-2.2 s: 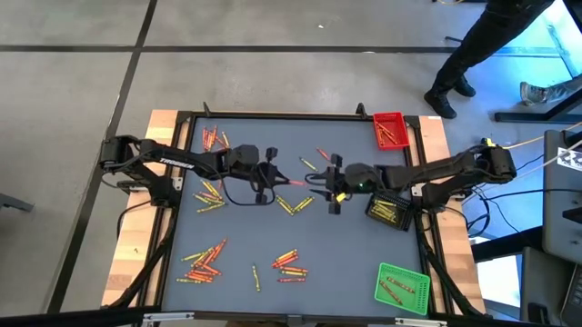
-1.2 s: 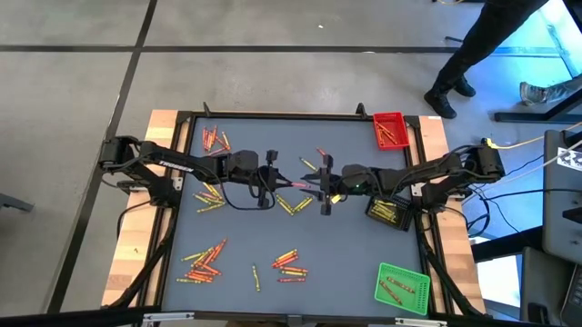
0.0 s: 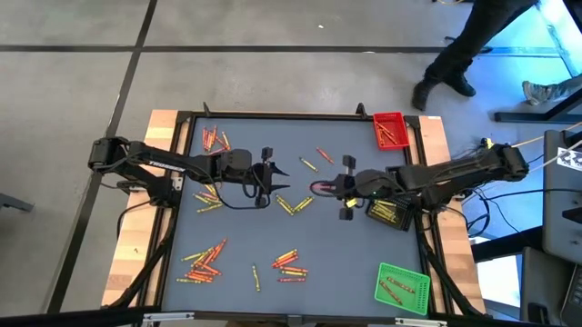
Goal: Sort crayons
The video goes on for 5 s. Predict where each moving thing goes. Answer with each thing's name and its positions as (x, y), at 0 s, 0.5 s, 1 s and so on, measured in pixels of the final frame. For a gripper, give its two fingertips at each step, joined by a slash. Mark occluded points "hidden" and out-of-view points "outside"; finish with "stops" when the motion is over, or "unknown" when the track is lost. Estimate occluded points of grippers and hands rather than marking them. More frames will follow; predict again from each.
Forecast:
red crayon: (329, 187) hidden hidden hidden (396, 275) stops
robot's left gripper: (291, 177)/(289, 186) (289, 180)/(287, 189) (289, 179)/(288, 187) (289, 176)/(288, 184) (288, 177)/(287, 185) (288, 178)/(287, 186) (284, 177)/(283, 185) (276, 166)/(275, 174) stops
robot's right gripper: (323, 190)/(323, 188) (358, 215)/(358, 214) (397, 266)/(398, 265) (408, 287)/(412, 284) (361, 238)/(367, 229) (330, 180)/(335, 172) (311, 168)/(315, 161) (308, 166)/(313, 159) (307, 171)/(311, 165) (308, 168)/(309, 168) (308, 172)/(308, 171)

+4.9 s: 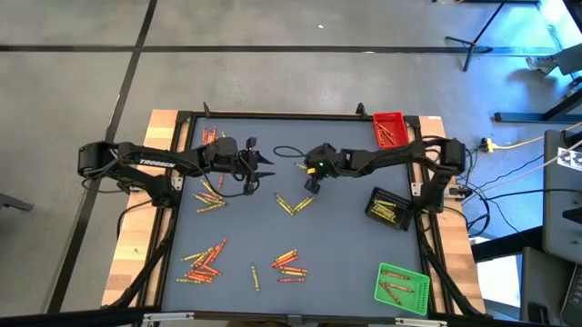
yellow crayon: (306, 168) (328, 184) hidden hidden hidden hidden hidden (386, 203) stops
robot's right gripper: (306, 170)/(307, 169) (326, 185)/(327, 183) (360, 202)/(360, 201) (392, 210)/(393, 209) (389, 212)/(391, 209) (368, 212)/(375, 201) (333, 206)/(335, 193) (312, 212)/(310, 200) (308, 214)/(305, 203) (307, 215)/(305, 204) (307, 211)/(306, 208)

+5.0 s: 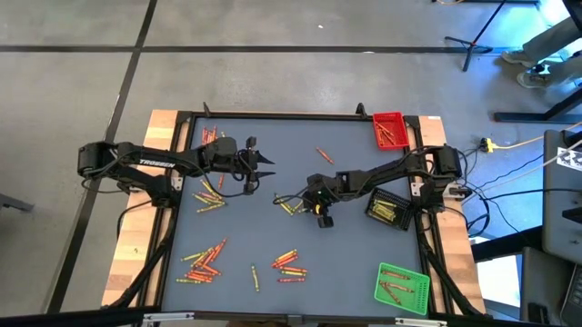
yellow crayon: (307, 208) (327, 205) (343, 203) hidden (383, 209) stops
robot's right gripper: (307, 211)/(306, 208) (319, 215)/(318, 214) (348, 203)/(349, 202) (375, 203)/(376, 201) (385, 211)/(387, 209) (365, 210)/(369, 200) (330, 201)/(331, 189) (311, 200)/(310, 189) (301, 210)/(299, 200) (302, 208)/(301, 203) (308, 209)/(308, 207)

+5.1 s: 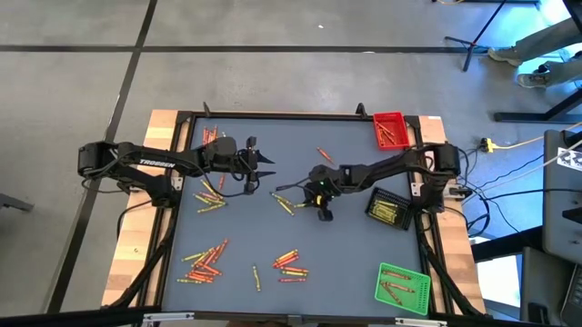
yellow crayon: (304, 204) (330, 209) (361, 206) (378, 204) hidden hidden hidden hidden (385, 209) stops
robot's right gripper: (309, 209)/(309, 208) (331, 211)/(331, 210) (366, 206)/(366, 205) (386, 210)/(387, 208) (388, 210)/(390, 207) (363, 209)/(368, 197) (328, 204)/(331, 191) (299, 202)/(301, 191) (285, 204)/(288, 192) (286, 204)/(289, 193) (288, 201)/(288, 198)

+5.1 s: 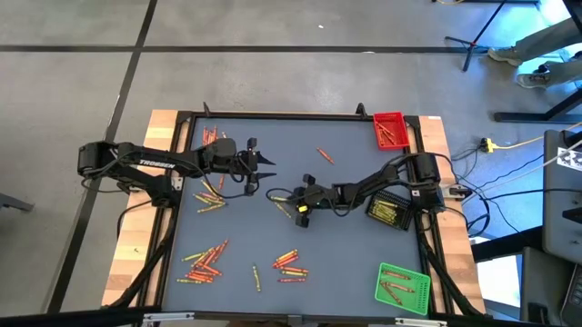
yellow crayon: (281, 199) (287, 193) (300, 188) (338, 191) (355, 199) (371, 206) (385, 213) hidden (385, 213) stops
robot's right gripper: (288, 200)/(289, 198) (289, 193)/(290, 192) (308, 191)/(308, 190) (353, 196)/(354, 195) (386, 207)/(387, 206) (392, 208)/(393, 207) (392, 209)/(393, 207) (376, 210)/(385, 197) (345, 179)/(352, 169) (326, 162)/(332, 155) (324, 160)/(329, 154)

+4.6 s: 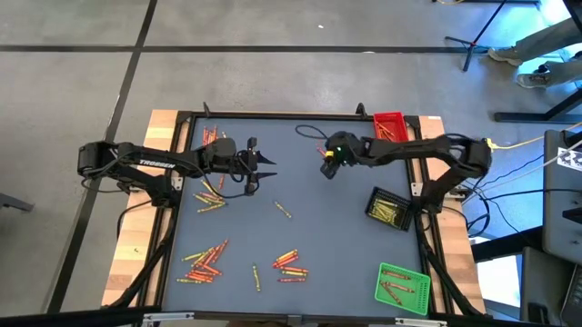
orange crayon: (325, 155) (325, 155) (325, 155) (326, 153) hidden hidden hidden hidden hidden (387, 134) (387, 134)
robot's left gripper: (277, 165)/(277, 173) (277, 165)/(277, 173) (277, 165)/(277, 173) (277, 166)/(277, 174) (277, 165)/(277, 174) (277, 165)/(277, 174) (277, 165)/(277, 174) (277, 166)/(277, 174) (274, 179)/(272, 187) (277, 192)/(275, 199) (282, 202)/(279, 208)
robot's right gripper: (324, 159)/(330, 153) (324, 160)/(329, 154) (327, 156)/(327, 156) (332, 146)/(333, 145) (368, 125)/(369, 124) (383, 121)/(385, 120) (386, 129)/(387, 128) (379, 135)/(388, 130) (336, 152)/(344, 145) (304, 176)/(309, 166) (302, 179)/(307, 169)

